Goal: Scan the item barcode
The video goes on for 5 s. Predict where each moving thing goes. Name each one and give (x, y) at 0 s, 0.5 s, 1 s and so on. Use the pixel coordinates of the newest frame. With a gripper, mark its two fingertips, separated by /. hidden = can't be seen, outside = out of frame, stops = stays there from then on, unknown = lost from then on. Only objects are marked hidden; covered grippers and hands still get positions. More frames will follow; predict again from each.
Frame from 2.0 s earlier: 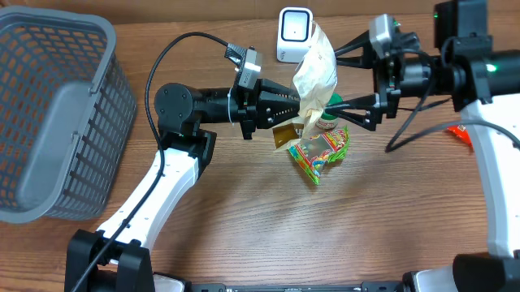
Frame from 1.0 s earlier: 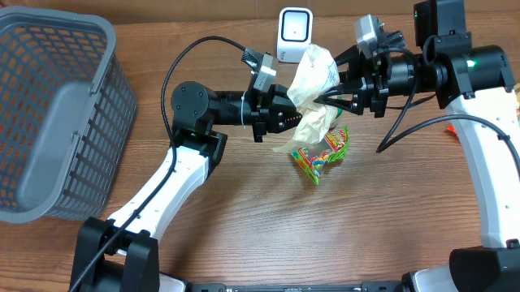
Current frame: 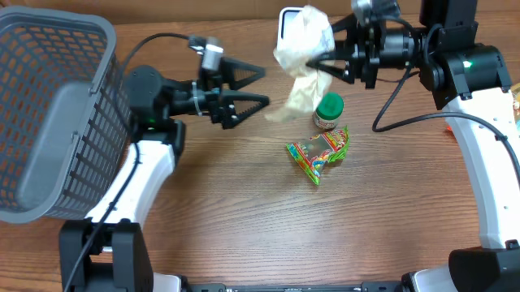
white crumpled pouch: (304, 63) (296, 38) (283, 38) (276, 27) (277, 26) (323, 21) (392, 15) hidden (494, 103) (489, 98) (489, 98)
robot's left gripper: (261, 76)/(264, 99) (242, 103)/(261, 106) (241, 129)/(271, 133) (251, 143)/(283, 149) (252, 146)/(284, 153) (249, 154)/(282, 161) (249, 157)/(281, 164) (249, 158)/(281, 165) (251, 162)/(283, 169) (252, 162)/(284, 169) (260, 149)/(291, 160)
robot's right gripper: (307, 56)/(309, 41) (302, 23)/(311, 17) (293, 22)/(302, 18) (287, 6)/(297, 4) (288, 13)/(297, 12) outside outside outside outside outside (506, 30)/outside

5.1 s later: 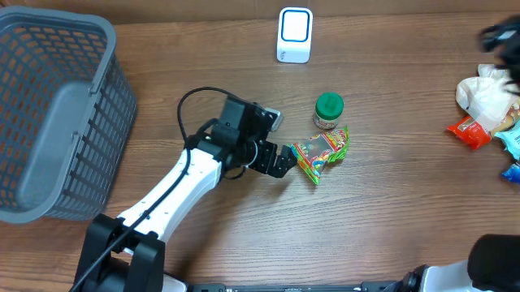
colorful green candy bag: (319, 152) (319, 152) (319, 152) (319, 152) (319, 152) (319, 152) (319, 153) (320, 153) (322, 151) (324, 151) (328, 134)
robot's left gripper: (262, 150)/(294, 162) (262, 145)/(293, 161) (289, 150)/(317, 177) (294, 135)/(322, 161) (304, 138)/(330, 165) (304, 143)/(327, 172) (307, 142)/(329, 168) (306, 143)/(327, 169) (308, 147)/(324, 167) (318, 155)/(319, 156) (339, 162)/(339, 162)
robot's right gripper: (469, 36)/(497, 68) (384, 75)/(415, 95) (368, 109)/(392, 127) (371, 103)/(396, 120) (373, 100)/(399, 117) (373, 102)/(398, 119) (373, 102)/(398, 119) (373, 102)/(398, 119) (372, 100)/(396, 117) (373, 98)/(398, 114) (378, 96)/(404, 111)

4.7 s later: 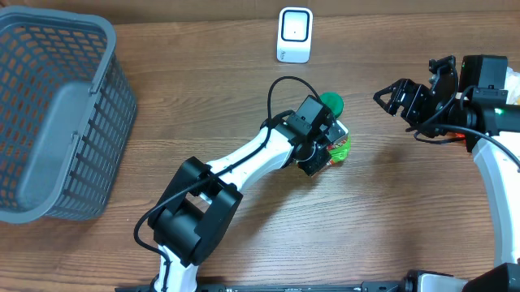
colorful green candy bag: (325, 152) (330, 121) (330, 96) (307, 88) (283, 80) (277, 118) (281, 143) (283, 158) stops
robot's left gripper: (320, 159)/(321, 160) (360, 159)/(360, 159) (314, 99)/(314, 99) (300, 87)/(300, 87) (286, 86)/(286, 86) (275, 136)/(275, 136) (270, 153)/(270, 153) (260, 156)/(280, 134) (243, 153)/(252, 142) (258, 167)/(268, 162) (250, 163)/(257, 160)
robot's right gripper: (374, 97)/(399, 113) (384, 95)/(412, 110) (398, 93)/(429, 106) (400, 93)/(434, 105) (398, 101)/(432, 114) (397, 103)/(431, 116) (394, 110)/(427, 123) (384, 121)/(418, 133) (336, 157)/(346, 156) (306, 167)/(320, 167) (281, 184)/(295, 182)

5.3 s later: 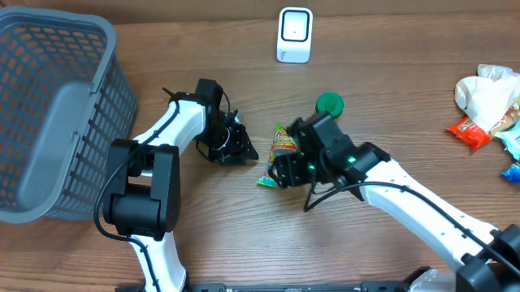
colorful green candy bag: (283, 160) (284, 160) (284, 160) (285, 160) (284, 159) (278, 156) (292, 127) (303, 106) (309, 94) (310, 93) (310, 84)
robot's left gripper: (247, 162)/(256, 158) (232, 169)/(245, 164) (219, 168)/(245, 161) (218, 168)/(245, 161) (217, 168)/(244, 161) (216, 169)/(243, 161) (209, 171)/(238, 165) stops
robot's right gripper: (269, 170)/(294, 165) (274, 157)/(306, 153) (269, 152)/(301, 148) (269, 153)/(299, 150) (279, 153)/(290, 152) (272, 151)/(274, 151) (291, 119)/(291, 119) (297, 99)/(297, 99) (299, 89)/(299, 89) (299, 87)/(299, 87) (295, 72)/(295, 72)

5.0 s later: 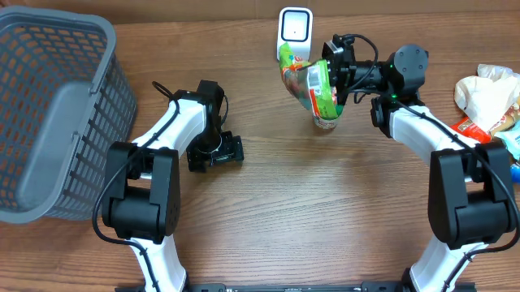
colorful green candy bag: (310, 84) (301, 76) (305, 76) (312, 37) (307, 22) (301, 9) (302, 4) (332, 10) (374, 18) hidden hidden
robot's right gripper: (295, 72)/(295, 72) (290, 65)/(290, 65) (297, 68)/(297, 68) (311, 21)/(311, 21) (297, 1)/(297, 1) outside outside outside (491, 19)/(491, 20) outside outside

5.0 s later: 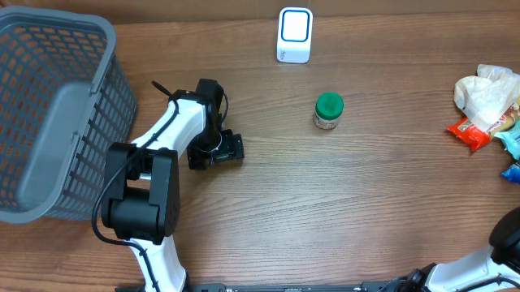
robot's left gripper: (209, 169)/(240, 161) (212, 170)/(243, 161) (212, 170)/(243, 161) (213, 168)/(244, 159) (214, 164)/(246, 156) (214, 162)/(247, 153) stops
robot's right gripper: outside outside outside outside (369, 69)/(412, 79) (322, 102)/(358, 103) (307, 108)/(345, 105) (311, 103)/(348, 100) (309, 107)/(345, 105) (312, 112)/(342, 110) (314, 115)/(337, 112)

